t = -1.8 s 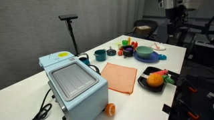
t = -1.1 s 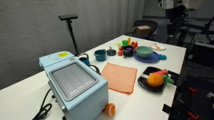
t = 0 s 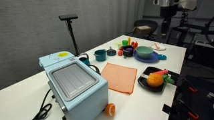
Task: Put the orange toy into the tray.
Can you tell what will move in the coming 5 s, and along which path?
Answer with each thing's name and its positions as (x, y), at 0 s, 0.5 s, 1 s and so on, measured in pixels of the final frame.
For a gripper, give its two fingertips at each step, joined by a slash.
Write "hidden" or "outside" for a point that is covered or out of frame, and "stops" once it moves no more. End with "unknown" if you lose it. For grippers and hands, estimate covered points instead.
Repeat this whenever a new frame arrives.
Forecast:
gripper: (167, 31)/(164, 38) (160, 39)/(163, 45) (161, 42)/(165, 47) (152, 40)/(155, 46) (141, 50)/(148, 56) (133, 62)/(142, 68) (130, 65)/(137, 70) (130, 65)/(138, 70) (130, 65)/(138, 71) (128, 81)/(134, 89) (126, 96)/(130, 108)

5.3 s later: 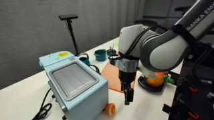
gripper: (123, 91)/(127, 103) (125, 90)/(130, 104) (125, 97)/(131, 112) (124, 99)/(131, 115) (121, 101)/(128, 117) (117, 101)/(123, 118) (116, 99)/(119, 116) (114, 105)/(116, 117) (113, 107)/(113, 112) (112, 100)/(114, 114) (113, 105)/(114, 111)

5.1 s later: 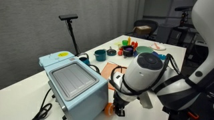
orange half toy: (109, 109) (106, 115) (106, 116) (106, 116) (106, 116) (106, 116) (106, 116) (106, 115) (107, 114) (117, 98) (126, 79)
gripper: (113, 106)/(114, 110) (114, 108)/(114, 108) (116, 105)/(117, 111) (114, 104)/(113, 119) (114, 103)/(110, 119) (115, 107)/outside (112, 109)/outside (108, 112)/outside (108, 112)/(106, 117) (117, 99)/(117, 102) (126, 79)/(126, 82)

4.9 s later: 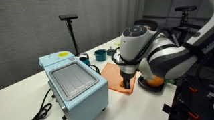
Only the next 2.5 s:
orange half toy: (125, 84) (130, 68) (138, 65) (148, 62) (153, 63) (154, 66)
gripper: (124, 84)/(125, 87) (130, 67)/(130, 70) (139, 65)/(138, 67) (150, 62)/(148, 64) (155, 65)/(153, 66) (154, 66)/(152, 68)

